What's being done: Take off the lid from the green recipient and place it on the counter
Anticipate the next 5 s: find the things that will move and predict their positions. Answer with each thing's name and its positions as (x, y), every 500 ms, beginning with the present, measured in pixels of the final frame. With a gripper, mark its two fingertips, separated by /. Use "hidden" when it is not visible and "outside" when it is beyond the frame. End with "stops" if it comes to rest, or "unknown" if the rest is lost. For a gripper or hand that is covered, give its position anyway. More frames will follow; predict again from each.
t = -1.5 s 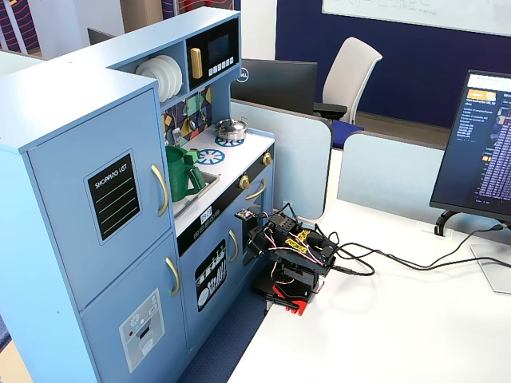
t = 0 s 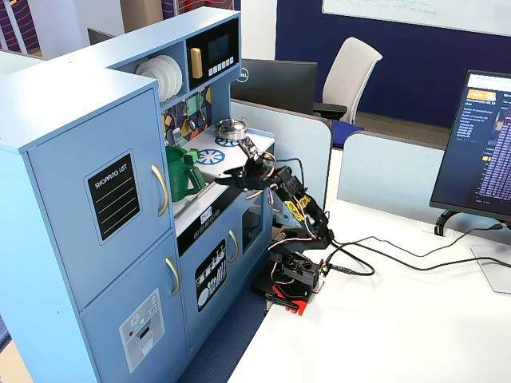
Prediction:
green lid: (175, 154) (175, 154) (175, 154) (175, 154) (175, 154) (175, 154) (175, 154) (175, 154) (174, 154) (174, 149) (184, 140)
robot gripper: (215, 181)/(223, 173) (198, 171)/(210, 160) (192, 168)/(205, 158) (187, 167)/(199, 154) (183, 169)/(197, 157) (181, 167)/(196, 156) (182, 163)/(194, 153) (182, 159)/(192, 151) (182, 156)/(191, 148) (180, 152)/(190, 145) (191, 142)/(200, 136)

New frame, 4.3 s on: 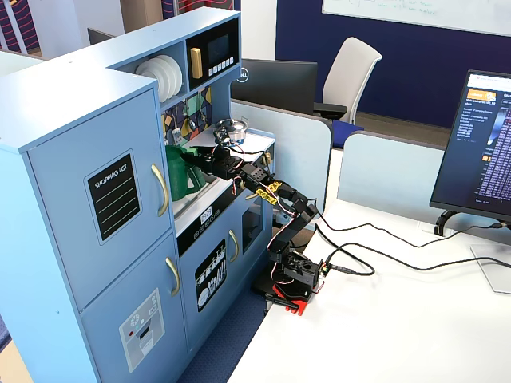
green lid: (173, 152) (175, 144) (198, 132) (207, 136) (212, 145) (214, 154) stops
robot gripper: (180, 155)/(190, 148) (180, 148)/(190, 141) (206, 133)/(216, 128) (214, 137)/(223, 132) (219, 145)/(227, 141) (221, 154)/(230, 151) (221, 158)/(231, 154) (216, 160)/(231, 154) (211, 162)/(233, 155) (216, 169)/(239, 162) (225, 194)/(243, 188)

